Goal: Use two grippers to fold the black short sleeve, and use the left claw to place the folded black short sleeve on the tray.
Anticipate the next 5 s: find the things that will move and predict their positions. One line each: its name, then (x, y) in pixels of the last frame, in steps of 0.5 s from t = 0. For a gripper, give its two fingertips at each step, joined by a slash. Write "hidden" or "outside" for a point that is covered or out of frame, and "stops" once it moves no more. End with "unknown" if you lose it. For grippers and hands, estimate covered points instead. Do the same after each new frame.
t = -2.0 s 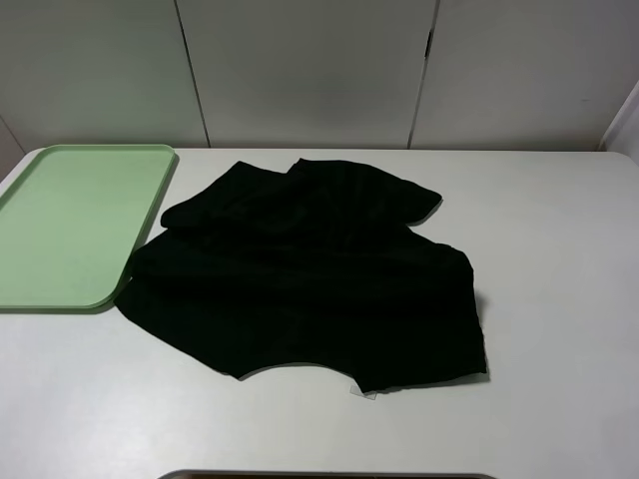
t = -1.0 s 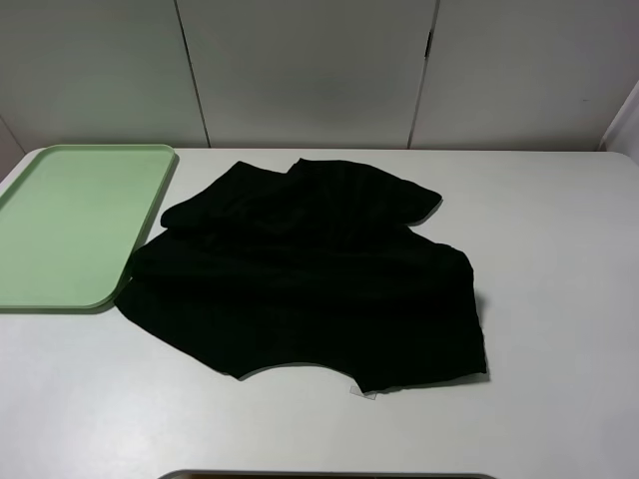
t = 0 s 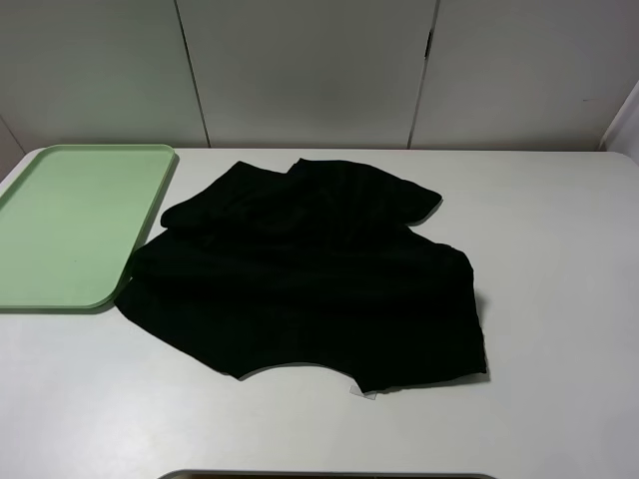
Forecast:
left gripper: outside outside outside (61, 244)/(59, 237) (96, 236)/(95, 230) (131, 228)/(130, 222) (150, 226)/(149, 219) (148, 235)/(142, 224) (161, 265)/(147, 244) (162, 274)/(154, 245) (167, 279)/(171, 244)
right gripper: outside outside (601, 280)/(633, 206) (542, 265)/(596, 187) (512, 282)/(533, 201) (481, 298)/(470, 216) (461, 308)/(427, 230) (451, 309)/(418, 241) (439, 287)/(430, 268) (438, 283)/(434, 274) (443, 286)/(439, 278)

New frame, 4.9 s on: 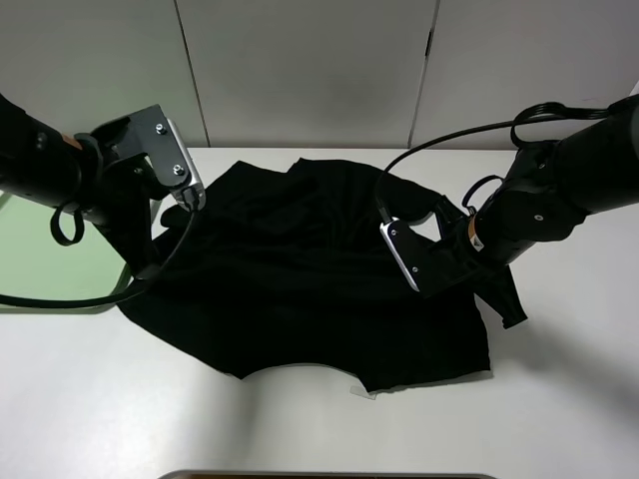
black short-sleeve shirt: (309, 277) (310, 278) (310, 278) (310, 278) (310, 279) (312, 278) (324, 243) (357, 130) (348, 144) (328, 188) (316, 219)
left gripper: (166, 278)/(170, 243) (175, 280)/(178, 245) (164, 283)/(170, 248) (159, 285)/(165, 254) (162, 282)/(166, 263) (163, 270)/(165, 264) (159, 223)/(160, 217) (137, 106)/(138, 100) (135, 96)/(137, 91) (139, 114)/(140, 108) (153, 136)/(155, 130)
right gripper: (442, 285)/(438, 277) (445, 286)/(441, 278) (445, 286)/(441, 278) (445, 286)/(441, 278) (445, 286)/(441, 278) (450, 279)/(446, 271) (488, 216)/(486, 209) (576, 72)/(575, 65) (562, 59)/(561, 52) (522, 79)/(521, 73) (485, 116)/(485, 109)

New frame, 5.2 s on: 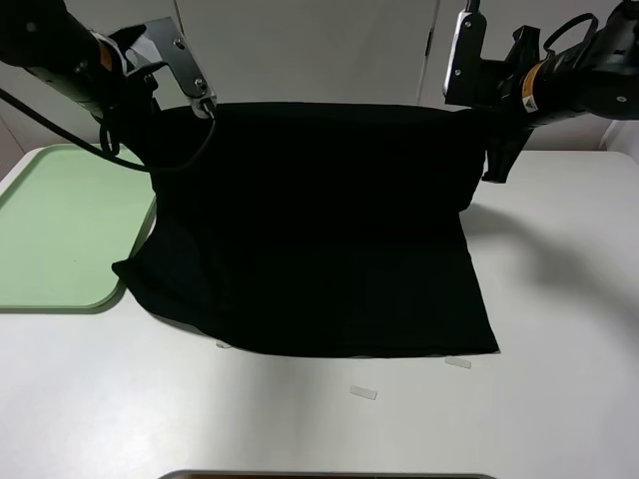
black short-sleeve shirt: (313, 229) (313, 245) (313, 269) (335, 278) stops
left gripper: (162, 146)/(163, 140) (162, 177)/(163, 170) (136, 221)/(139, 208) (99, 255)/(109, 216) (94, 259)/(105, 213) outside outside outside outside outside outside
right gripper: (471, 134)/(471, 127) (474, 173)/(475, 166) (478, 217)/(479, 210) (495, 254)/(497, 245) (511, 316)/(503, 247) (509, 267)/(502, 213) (504, 198)/(501, 175) (500, 153)/(499, 147) (498, 139)/(496, 132) (493, 139)/(491, 132) (488, 151)/(486, 144)

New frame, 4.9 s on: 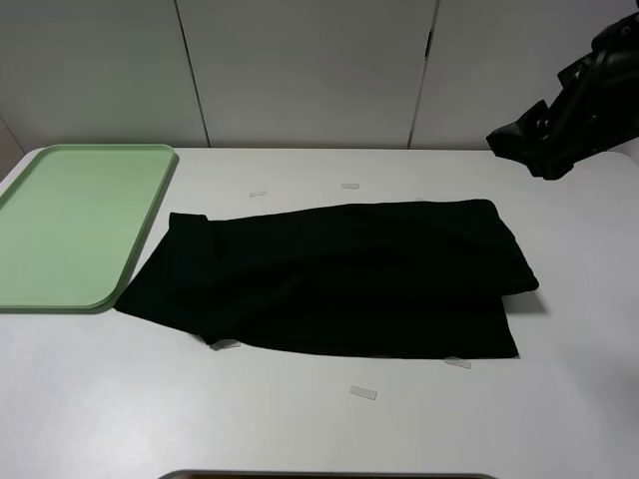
right gripper: (491, 146)/(488, 139) (480, 169)/(478, 161) (485, 211)/(481, 202) (478, 217)/(475, 208) (420, 216)/(415, 209) (415, 218)/(410, 211) (396, 213)/(391, 206) (366, 267)/(374, 246) (345, 297)/(367, 262) (326, 309)/(354, 272) (307, 317)/(340, 280)

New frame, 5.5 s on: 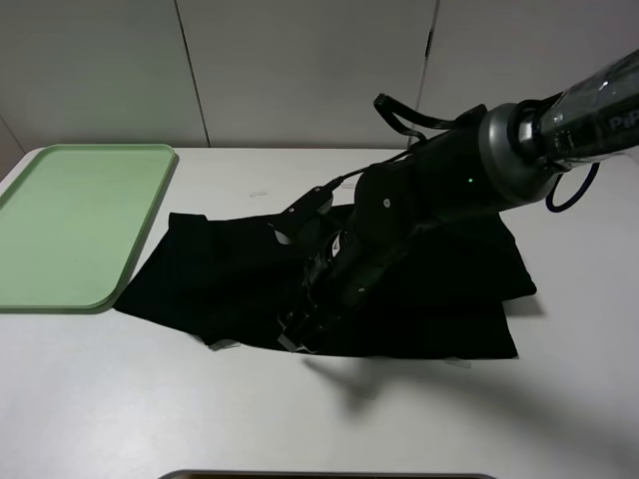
black short-sleeve shirt: (337, 280) (337, 280) (337, 280) (337, 280) (337, 280) (337, 281) (337, 281) (333, 282) (323, 284) (310, 287) (351, 297)
right gripper: (289, 325)/(326, 288) (276, 324)/(312, 283) (292, 293)/(325, 259) (379, 250)/(419, 233) (498, 214)/(551, 215) (488, 217)/(540, 232) (479, 220)/(529, 250) (463, 227)/(509, 264) (438, 239)/(477, 271) (441, 261)/(448, 265) (492, 277)/(499, 278)

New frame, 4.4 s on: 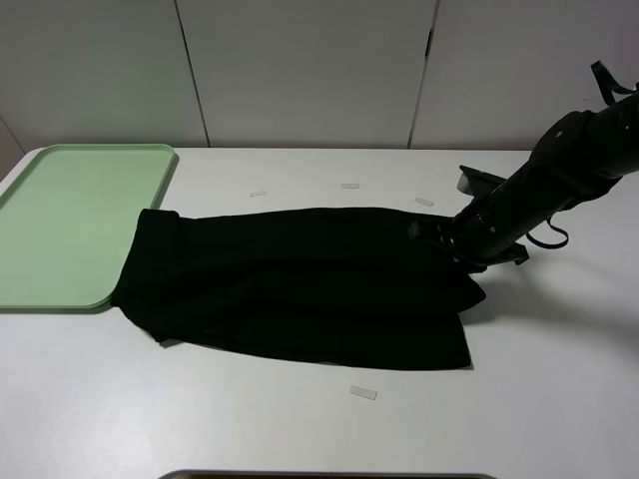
black short-sleeve shirt: (302, 285) (343, 295) (369, 300) (383, 300) (371, 296) (339, 293) (327, 292) stops
right gripper: (431, 257)/(438, 262) (482, 273)/(489, 276) (503, 275)/(510, 275) (501, 264)/(508, 264) (469, 252)/(476, 252) (408, 252)/(415, 252) (366, 255)/(374, 255) (336, 274)/(384, 248) (372, 264)/(404, 245) (411, 253)/(425, 243) (354, 277)/(377, 265)

